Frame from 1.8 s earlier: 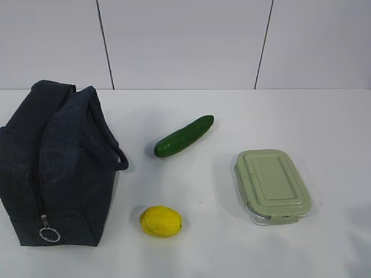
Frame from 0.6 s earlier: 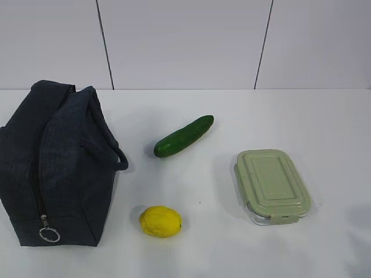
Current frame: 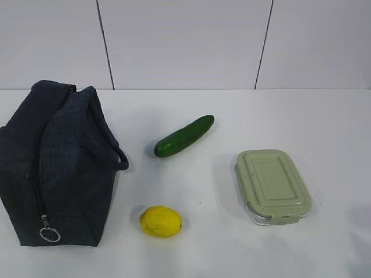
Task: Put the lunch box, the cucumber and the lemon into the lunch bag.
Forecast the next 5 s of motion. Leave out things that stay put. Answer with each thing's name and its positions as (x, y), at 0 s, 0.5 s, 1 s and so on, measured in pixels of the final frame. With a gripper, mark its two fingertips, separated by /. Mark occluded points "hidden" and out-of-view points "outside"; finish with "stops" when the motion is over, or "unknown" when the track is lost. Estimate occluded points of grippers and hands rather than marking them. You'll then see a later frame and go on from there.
robot's right gripper: outside outside outside (342, 174)/outside (336, 151)/(359, 153) (319, 163)/(334, 166) (309, 180)/(324, 183) (299, 169)/(318, 177) (292, 163)/(310, 174) (290, 162)/(305, 174) (283, 171)/(297, 186)

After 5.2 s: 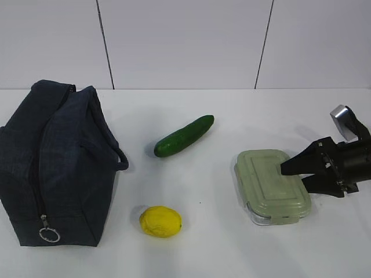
green-lidded glass lunch box: (273, 186) (269, 187) (269, 187) (269, 187) (269, 187) (269, 187) (269, 187) (269, 187) (269, 187) (268, 187) (265, 188)
robot's right gripper: (283, 172)/(297, 186) (286, 171)/(297, 187) (285, 171)/(296, 188) (284, 171)/(295, 188) (284, 170)/(295, 187) (285, 169)/(296, 185) (285, 171)/(296, 186) (285, 171)/(297, 187) (279, 173)/(290, 188) (277, 173)/(288, 188) (274, 174)/(286, 189)

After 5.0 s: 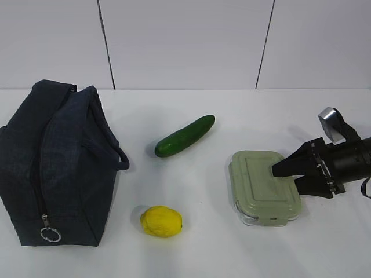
green-lidded glass lunch box: (265, 188) (264, 188) (263, 188) (263, 188) (263, 188) (262, 187) (262, 186) (262, 185) (261, 184) (261, 182) (258, 178)
robot's right gripper: (274, 174)/(286, 189) (275, 175)/(285, 188) (276, 176)/(285, 188) (276, 177)/(284, 187) (276, 177)/(284, 186) (276, 177)/(284, 186) (276, 175)/(283, 185) (276, 174)/(283, 184) (275, 173)/(283, 184) (275, 172)/(283, 183) (268, 175)/(275, 185)

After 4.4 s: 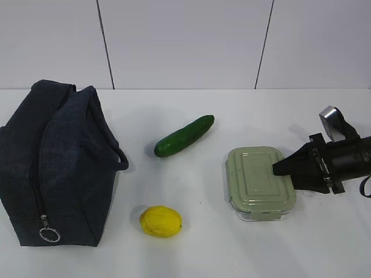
green-lidded glass lunch box: (261, 183) (259, 178) (257, 173) (255, 169) (255, 162) (253, 159) (241, 164) (241, 163) (242, 163) (242, 162) (242, 159)
robot's left gripper: outside outside outside outside outside outside outside outside/(3, 123) outside/(11, 104) (13, 118)/(34, 108) (25, 123)/(37, 116)
robot's right gripper: (275, 173)/(283, 183) (268, 175)/(276, 185) (268, 173)/(276, 183) (269, 159)/(277, 170) (268, 156)/(276, 167) (269, 147)/(277, 159) (256, 152)/(264, 163) (256, 152)/(264, 163) (256, 152)/(264, 163) (256, 152)/(264, 163) (256, 147)/(265, 158)

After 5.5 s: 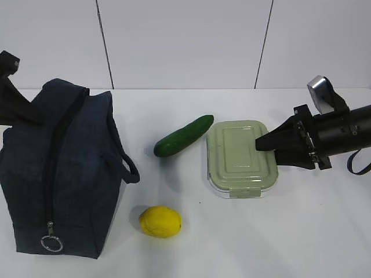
green-lidded glass lunch box: (242, 159) (244, 148) (237, 138) (231, 128) (213, 99) (182, 80) (150, 75) (124, 76) (109, 87) (110, 104) (119, 116)
navy zippered lunch bag: (64, 170) (64, 169) (77, 171) (89, 173) (93, 174) stops
robot's left gripper: (44, 120)/(44, 120) (42, 119)/(42, 119) (57, 126)/(57, 126) (66, 126)/(66, 126) (70, 127)/(70, 127) (70, 127)/(70, 127) (70, 127)/(70, 126) (70, 126)/(70, 126) (70, 126)/(70, 126) (70, 126)/(70, 126) (72, 124)/(72, 124)
robot's right gripper: (256, 147)/(265, 158) (258, 137)/(266, 148) (258, 136)/(266, 147) (258, 120)/(266, 133) (228, 87)/(236, 102) (201, 63)/(210, 81) (170, 56)/(181, 77) (153, 51)/(164, 74) (131, 58)/(144, 82) (135, 77)/(149, 98) (136, 90)/(150, 108)

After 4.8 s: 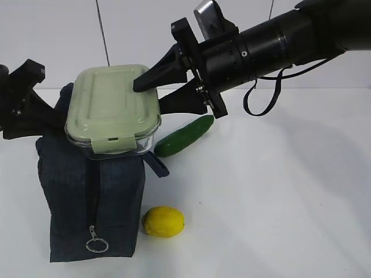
green-lidded glass lunch box: (113, 111) (127, 123) (130, 133) (124, 142) (118, 152) (110, 152) (105, 189) stops
navy zippered lunch bag: (92, 174) (96, 174) (96, 174) (94, 175) (96, 176) (97, 175) (96, 181) stops
robot's left gripper: (71, 126)/(71, 126) (73, 123)/(73, 123) (76, 121)/(76, 121) (80, 120)/(80, 120) (84, 117)/(84, 117) stops
robot's right gripper: (137, 89)/(150, 107) (144, 101)/(159, 115) (150, 109)/(165, 121) (137, 121)/(154, 131) (125, 128)/(143, 135) (114, 122)/(132, 128) (98, 109)/(112, 115) (123, 119)/(134, 121) (179, 118)/(188, 117) (199, 131)/(211, 124) (213, 115)/(222, 98)

